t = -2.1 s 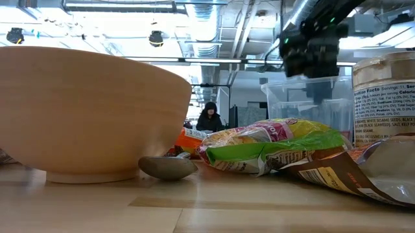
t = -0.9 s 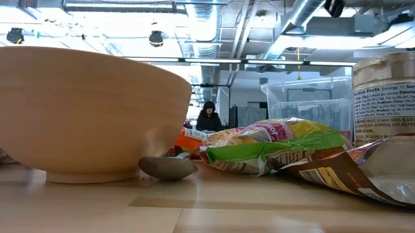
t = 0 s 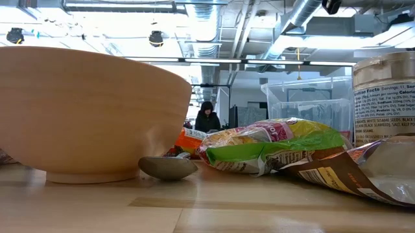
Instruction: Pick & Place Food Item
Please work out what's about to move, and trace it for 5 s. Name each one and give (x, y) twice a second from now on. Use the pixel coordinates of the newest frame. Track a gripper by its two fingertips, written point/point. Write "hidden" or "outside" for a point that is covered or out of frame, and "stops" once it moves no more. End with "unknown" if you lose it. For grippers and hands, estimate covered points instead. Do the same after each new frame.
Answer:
small red and clear packet: (170, 153) (170, 153) (170, 153) (170, 153) (170, 153) (170, 153) (186, 126) (202, 97) hidden hidden (202, 91)
orange ramen packet: (193, 142) (193, 142) (193, 142) (193, 142) (193, 142) (193, 142) (200, 137) (207, 132) (202, 136) (198, 141) (197, 142)
robot's left gripper: outside outside (207, 15)/outside (190, 72)/(160, 59) (182, 104)/(148, 100) (176, 115)/(143, 115) (176, 114)/(158, 116) (211, 76)/(199, 77) (226, 46)/(224, 48) (177, 75)/(179, 75) (195, 81)/(199, 80)

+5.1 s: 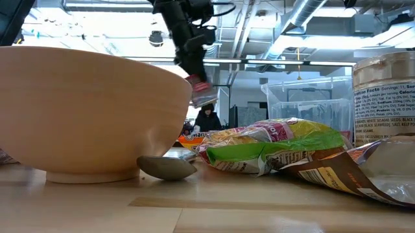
small red and clear packet: (202, 91) (196, 85) (153, 76) hidden hidden hidden hidden hidden hidden hidden hidden
robot's left gripper: (200, 79)/(205, 78) (188, 81)/(195, 80) (138, 75)/(147, 74) (136, 102)/(141, 103) (143, 110)/(141, 112) (145, 111)/(143, 114) (147, 116)/(143, 119) (149, 116)/(146, 119) (150, 110)/(147, 114) (150, 86)/(150, 85) (118, 58)/(118, 58)

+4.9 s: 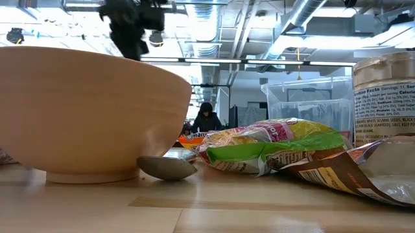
robot's left gripper: (137, 68)/(137, 67) (110, 85)/(110, 85) (133, 97)/(133, 97) (136, 87)/(136, 87) (201, 31)/(201, 31) (186, 12)/(186, 12) outside outside outside outside outside

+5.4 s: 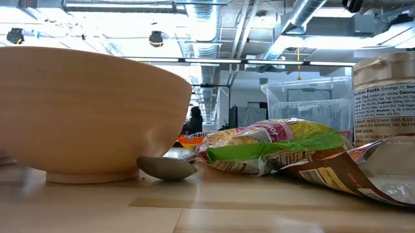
blue and yellow snack bag: (17, 151) hidden hidden hidden hidden (224, 8) (219, 7) (223, 10) (233, 17) (243, 24) (252, 32)
robot's left gripper: outside outside outside outside outside outside outside outside outside outside (229, 17)/(237, 11)
robot's right gripper: outside outside outside outside outside outside outside/(250, 5) outside/(239, 15) outside/(240, 15) (239, 5)/(239, 6) (248, 11)/(248, 11)

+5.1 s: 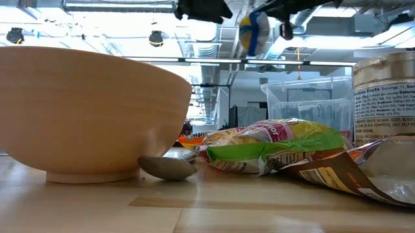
blue and yellow snack bag: (254, 33) (304, 71) (318, 106) (314, 112) (310, 121) (308, 123) (308, 123) (304, 124) (302, 126) stops
robot's left gripper: (224, 17)/(233, 12) (197, 7)/(205, 2) (193, 8)/(200, 3) (193, 8)/(200, 3) (193, 8)/(201, 2) (193, 8)/(201, 2) (194, 7)/(202, 1) (196, 3)/outside stops
robot's right gripper: (253, 14)/(253, 14) (295, 56)/(295, 56) (314, 91)/(314, 91) (310, 106)/(310, 106) (298, 115)/(298, 115) (307, 88)/(308, 89) (323, 105)/(323, 105) (306, 117)/(306, 117) (301, 124)/(301, 124) (306, 104)/(306, 104) (318, 32)/(318, 33)

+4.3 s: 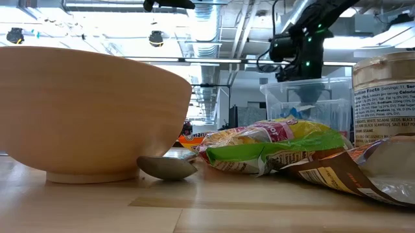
sesame seasoning jar: (396, 113) (396, 113) (396, 113) (396, 113) (396, 113) (396, 113) (379, 113) (347, 117) (329, 119) (321, 119) (313, 93)
green and yellow noodle packet: (274, 146) (274, 146) (274, 146) (274, 146) (274, 146) (274, 146) (274, 146) (270, 147) (268, 147) (268, 147) (257, 146)
robot's left gripper: (196, 3)/outside (196, 3)/outside (196, 3)/outside (193, 1)/outside outside outside outside outside stops
robot's right gripper: (304, 116)/(304, 116) (307, 64)/(307, 64) outside/(335, 7) outside/(348, 5) outside outside outside/(394, 134) (366, 143)/(355, 151) (326, 137)/(329, 145) (305, 135)/(311, 141) (300, 97)/(302, 118)

